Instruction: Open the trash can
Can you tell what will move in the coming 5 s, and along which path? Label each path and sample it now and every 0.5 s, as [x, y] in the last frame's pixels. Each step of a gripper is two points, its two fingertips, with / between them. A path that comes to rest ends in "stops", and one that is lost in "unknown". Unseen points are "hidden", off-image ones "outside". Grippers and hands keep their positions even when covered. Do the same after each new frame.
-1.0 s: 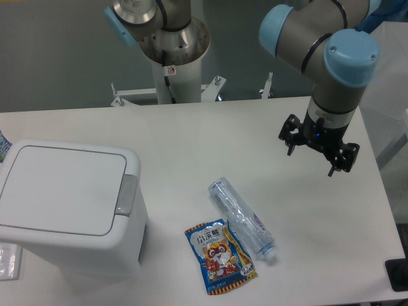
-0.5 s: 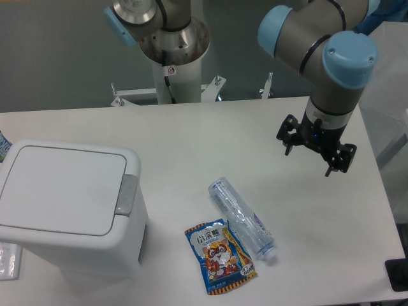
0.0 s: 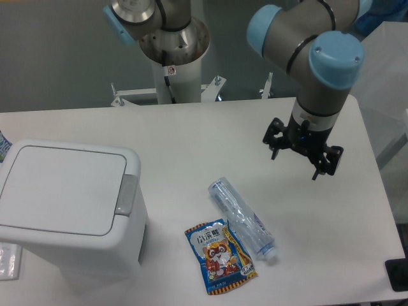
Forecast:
white trash can lid: [61, 190] [61, 190] [61, 190] [61, 190] [61, 190] [61, 190] [61, 190] [61, 188] [12, 174] [8, 177] [8, 177]
gripper: [307, 185]/[269, 166] [278, 193]/[235, 178] [234, 183]/[187, 165] [199, 201]/[150, 185] [183, 230]/[132, 216] [179, 230]/[130, 218] [169, 224]/[121, 212] [174, 223]/[126, 213] [174, 223]/[126, 213] [206, 224]/[152, 217] [309, 202]/[263, 200]

